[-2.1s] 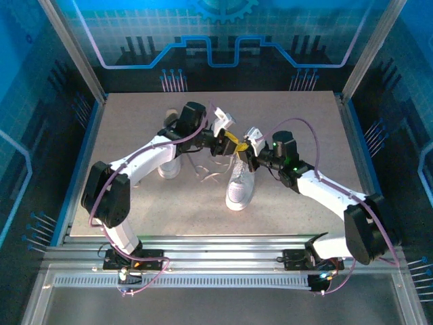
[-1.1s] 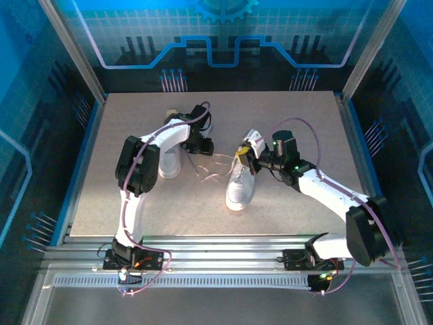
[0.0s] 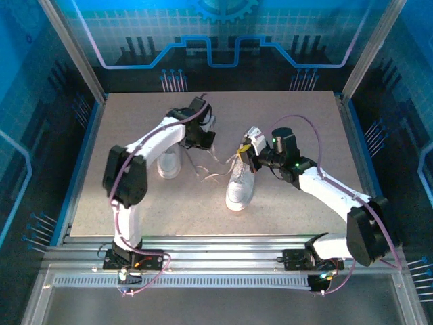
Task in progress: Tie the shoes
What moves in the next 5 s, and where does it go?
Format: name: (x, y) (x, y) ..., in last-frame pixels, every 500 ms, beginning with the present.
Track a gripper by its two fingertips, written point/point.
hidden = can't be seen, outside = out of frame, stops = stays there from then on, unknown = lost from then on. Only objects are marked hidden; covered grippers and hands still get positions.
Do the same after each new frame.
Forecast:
white shoelace: (229, 165) (230, 166) (242, 171) (241, 173) (240, 174) (239, 173) stops
robot's left gripper: (208, 147)/(208, 147) (212, 158)/(212, 158) (253, 184)/(257, 187) (228, 151)/(235, 157) (232, 146)/(239, 151) (240, 144)/(243, 146) (239, 142)/(239, 142) (239, 140)/(239, 140) (238, 139)/(238, 139) (238, 139)/(238, 139) (234, 136)/(234, 136)
robot's right gripper: (239, 152)/(239, 152) (240, 146)/(240, 146) (240, 145)/(240, 145) (241, 150)/(241, 150) (237, 150)/(237, 150) (236, 152)/(236, 152) (241, 161)/(249, 152) (241, 180)/(248, 174) (241, 180)/(242, 179) (248, 179)/(248, 179) (257, 185)/(257, 185)

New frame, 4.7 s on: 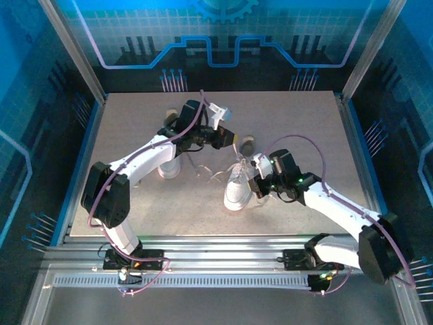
robot's left gripper: (236, 138)/(236, 138) (234, 136)/(234, 136) (230, 137)/(230, 137) (211, 147)/(217, 150) (238, 157)/(239, 165) (243, 167)/(244, 175) (247, 165)/(247, 172) (246, 170)/(246, 170) (245, 170)/(245, 170) (244, 168)/(244, 168) (242, 165)/(242, 166)
robot's right gripper: (249, 183)/(249, 183) (259, 185)/(259, 185) (258, 187)/(258, 187) (254, 181)/(254, 181) (254, 180)/(254, 180) (254, 178)/(254, 178) (253, 179)/(253, 179) (252, 178)/(252, 178) (253, 173)/(260, 172) (249, 159)/(256, 159) (250, 160)/(252, 160)

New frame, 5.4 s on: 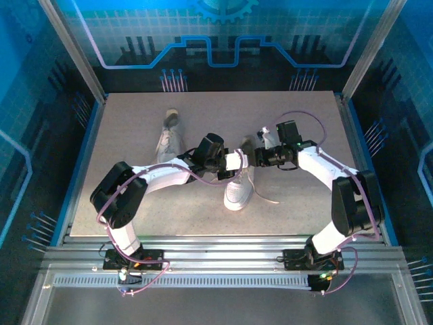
robot's left gripper: (242, 165)/(242, 166) (243, 164)/(243, 164) (244, 159)/(244, 159) (243, 157)/(244, 164) (242, 154)/(243, 163) (239, 150)/(240, 161) (241, 152)/(242, 162) (242, 153)/(242, 165) (238, 151)/(237, 164) (236, 157)/(235, 166) (240, 159)/(239, 167)

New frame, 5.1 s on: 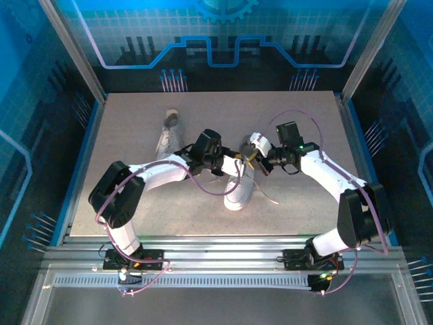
robot's left gripper: (240, 159)/(238, 167) (238, 162)/(237, 169) (236, 159)/(235, 167) (236, 166)/(236, 166) (239, 160)/(239, 161) (243, 157)/(243, 158) (244, 156)/(244, 156) (246, 151)/(246, 156) (246, 147)/(246, 155) (246, 145)/(247, 155) (247, 153)/(247, 155)

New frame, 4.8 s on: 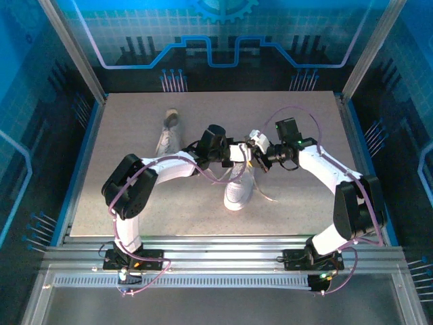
robot's left gripper: (247, 149)/(247, 156) (247, 155)/(247, 155) (246, 155)/(246, 156) (246, 155)/(246, 155) (242, 154)/(243, 159) (218, 144)/(221, 153) (223, 154)/(224, 161) (225, 151)/(226, 162) (230, 151)/(230, 163) (234, 154)/(234, 154) (226, 152)/(226, 152)
robot's right gripper: (247, 160)/(247, 160) (251, 158)/(255, 152) (254, 156)/(258, 154) (247, 158)/(251, 156) (249, 156)/(249, 156) (251, 155)/(251, 155) (253, 156)/(253, 156) (258, 151)/(258, 151) (257, 152)/(257, 152) (257, 151)/(257, 151) (253, 146)/(253, 146)

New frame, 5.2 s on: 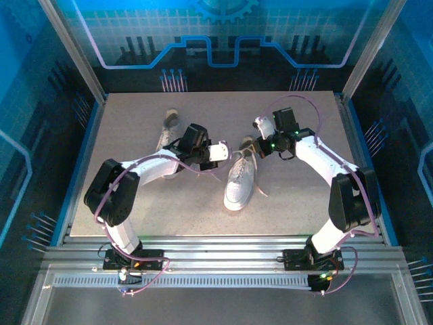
robot's left gripper: (222, 156)/(222, 156) (230, 168)/(230, 168) (247, 177)/(247, 177) (257, 187)/(257, 187) (247, 163)/(259, 185) (215, 136)/(234, 150) (218, 150)/(223, 167) (228, 145)/(229, 162) (233, 155)/(233, 160) (229, 157)/(229, 157) (227, 155)/(227, 155)
robot's right gripper: (255, 146)/(255, 146) (248, 143)/(248, 143) (235, 141)/(235, 141) (232, 139)/(232, 139) (232, 133)/(241, 127) (253, 158)/(265, 155) (255, 183)/(267, 180) (253, 181)/(263, 180) (255, 178)/(257, 177) (260, 174)/(260, 174) (253, 177)/(259, 177)

